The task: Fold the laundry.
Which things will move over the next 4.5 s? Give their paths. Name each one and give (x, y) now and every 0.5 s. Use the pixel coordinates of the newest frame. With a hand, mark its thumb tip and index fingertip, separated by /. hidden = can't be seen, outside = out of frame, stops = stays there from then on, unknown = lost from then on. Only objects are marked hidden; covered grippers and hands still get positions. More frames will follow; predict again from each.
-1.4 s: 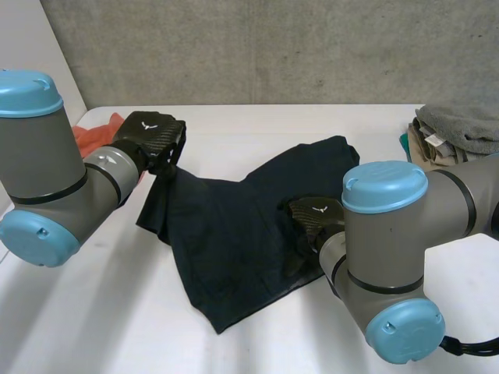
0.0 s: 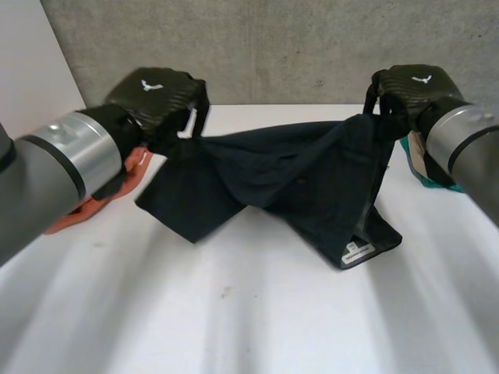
black shorts: (282, 179) (303, 101) (324, 124) (335, 158) (327, 159) (312, 165) (299, 171) (286, 177) (280, 180) (279, 180)
left robot hand: (186, 148)/(195, 140) outside (203, 197)/(219, 146) (211, 194)/(226, 141) (195, 165)/(206, 139) (185, 162)/(195, 151) (191, 185)/(202, 171) (197, 209)/(209, 191) (199, 203)/(210, 187) (198, 178)/(207, 166)
right robot hand: (374, 127)/(366, 117) outside (365, 164)/(353, 148) (356, 124)/(343, 113) (372, 88)/(358, 83) (385, 109)/(367, 99) (383, 154)/(359, 134) (381, 198)/(351, 169) (371, 224)/(345, 193) (354, 239)/(340, 210)

